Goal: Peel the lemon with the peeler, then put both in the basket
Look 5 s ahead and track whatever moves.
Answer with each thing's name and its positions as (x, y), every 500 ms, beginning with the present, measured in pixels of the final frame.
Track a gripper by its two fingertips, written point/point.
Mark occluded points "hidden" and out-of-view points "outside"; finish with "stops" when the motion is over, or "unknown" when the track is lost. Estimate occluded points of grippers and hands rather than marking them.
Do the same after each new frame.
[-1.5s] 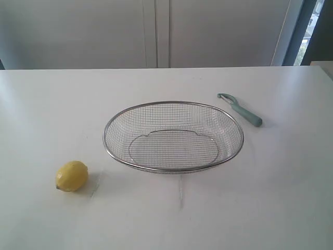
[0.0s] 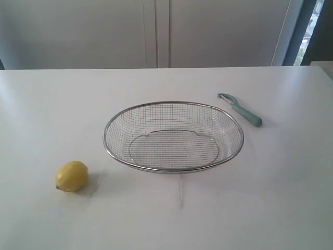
teal peeler: (240, 109) (240, 109) (240, 109) (240, 109) (240, 109) (240, 110) (241, 111) (250, 103) (257, 72) (265, 72) (274, 95)
robot's right gripper: outside (286, 75)/(287, 75) (247, 88)/(263, 82) (244, 110)/(257, 101) (244, 110)/(256, 100) (242, 122)/(253, 112) (247, 123)/(253, 117) (257, 117)/(265, 112) (265, 83)/(275, 78) (273, 82)/(283, 77) (280, 110)/(291, 106)

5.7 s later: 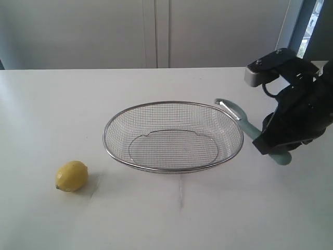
teal peeler: (253, 132) (241, 133) stops
robot's left gripper: outside outside outside outside outside outside outside outside outside (36, 138)/(38, 139) (47, 142)/(49, 144)
robot's right gripper: (261, 149)/(271, 142) (252, 152)/(261, 143) stops

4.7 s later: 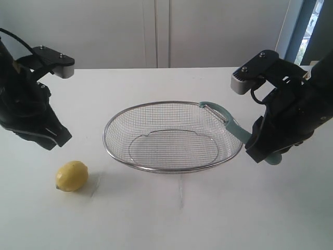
yellow lemon: (72, 176) (72, 176) (72, 176) (72, 176) (72, 176) (72, 176) (69, 179) (66, 182) (68, 172) (75, 144) (82, 115)
robot's left gripper: (45, 138)/(47, 139) (45, 143)/(55, 152) (47, 132)/(74, 162) (52, 138)/(81, 167) (58, 158)/(84, 185) (61, 167)/(87, 194) (64, 173)/(83, 193) (61, 177)/(80, 198) (52, 169)/(73, 190) (54, 131)/(80, 150) (79, 103)/(98, 132)

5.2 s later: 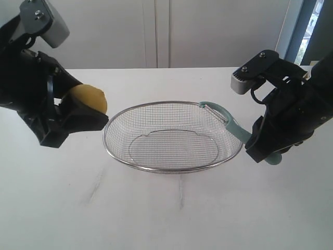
yellow lemon: (85, 104) (100, 92) (111, 88) (114, 95) (115, 98) (116, 100) (117, 103) (117, 105) (117, 103) stops
teal peeler: (241, 133) (215, 131) (189, 132) (165, 136) (156, 139) (154, 140) (152, 141) (153, 134) (159, 116) (165, 97) (167, 111)
robot's left gripper: (79, 87)/(101, 114) (86, 59)/(106, 91) (105, 74)/(123, 104) (109, 82)/(125, 112) (109, 84)/(126, 113) (109, 85)/(126, 114) (108, 83)/(125, 112) (109, 89)/(126, 117) stops
robot's right gripper: (251, 151)/(260, 142) (236, 139)/(247, 134) (191, 150)/(202, 149) (167, 152)/(178, 151) (159, 154)/(170, 154) (159, 154)/(170, 154) (158, 158)/(169, 159) (154, 155)/(165, 157) (156, 142)/(167, 143) (163, 117)/(176, 117) (225, 105)/(239, 103)

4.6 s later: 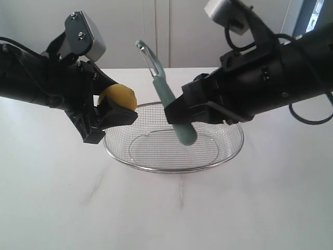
teal peeler: (166, 93) (167, 116) (169, 138) (163, 145) (153, 140) (149, 136) (151, 134) (153, 126) (162, 110) (192, 89) (202, 109)
robot's right gripper: (171, 112)/(183, 111) (232, 107)/(246, 105) (191, 155)/(202, 156) (155, 162)/(166, 163) (152, 153)/(164, 155) (152, 150)/(164, 151) (154, 148)/(166, 148) (156, 142)/(167, 143) (159, 129)/(170, 129) (213, 101)/(226, 98) (219, 120)/(230, 120)

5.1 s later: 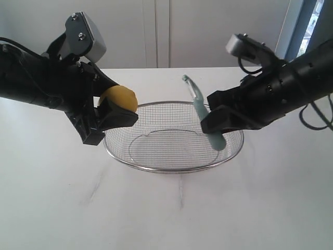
teal peeler: (204, 113) (177, 126) (150, 140) (145, 142) (145, 141) (146, 137) (155, 114) (214, 76) (215, 111) (154, 144) (149, 144)
robot's right gripper: (207, 126)/(218, 127) (158, 157)/(169, 157) (148, 154)/(159, 156) (148, 154)/(159, 155) (148, 154)/(159, 155) (148, 151)/(160, 153) (157, 130)/(169, 132) (213, 91)/(226, 91) (217, 123)/(229, 125) (157, 157)/(168, 157) (144, 157)/(155, 157)

